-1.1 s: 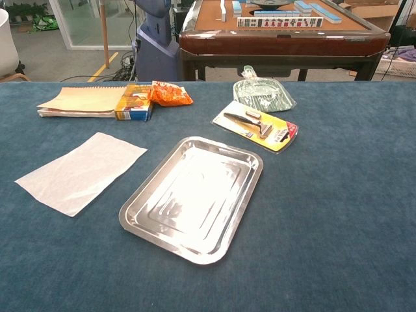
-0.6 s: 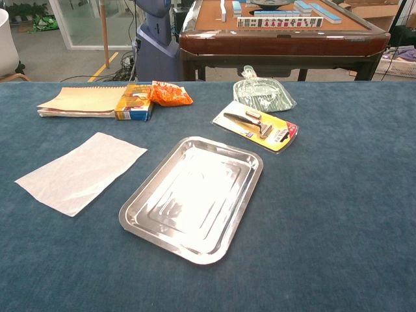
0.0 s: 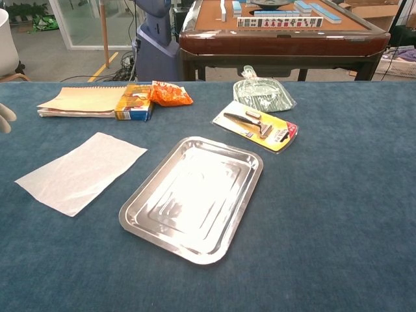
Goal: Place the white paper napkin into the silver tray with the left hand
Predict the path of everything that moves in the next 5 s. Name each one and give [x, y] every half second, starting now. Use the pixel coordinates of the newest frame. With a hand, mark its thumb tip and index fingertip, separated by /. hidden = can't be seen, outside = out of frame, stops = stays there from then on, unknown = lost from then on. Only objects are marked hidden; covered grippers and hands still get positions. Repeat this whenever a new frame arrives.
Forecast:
white paper napkin: [80, 172] [80, 172] [80, 172] [80, 172] [80, 172] [81, 172] [82, 171] [99, 156] [126, 132] [181, 177] [200, 192]
left five-fingered robot hand: [0, 156]/[8, 131] [2, 178]/[29, 159] [13, 183]/[35, 167] [18, 186]/[38, 170] [23, 187]/[41, 172] [31, 186]/[42, 177] [34, 181]/[36, 176] [57, 162]/[56, 159] [92, 135]/[93, 133] [142, 191]/[144, 188] [154, 205]/[156, 201]

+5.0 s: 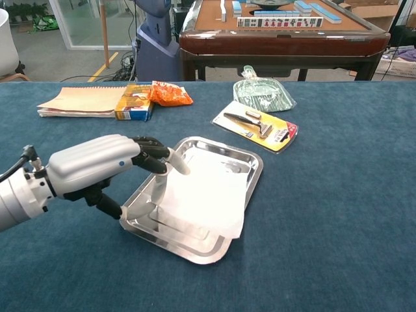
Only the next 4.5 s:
left five-fingered robot hand: [154, 205]/[156, 201] [152, 193]/[154, 190] [153, 193]/[154, 189] [153, 195]/[162, 182] [148, 202]/[179, 165] [138, 197]/[176, 142] [94, 170]/[126, 113] [49, 147]/[70, 92] outside outside

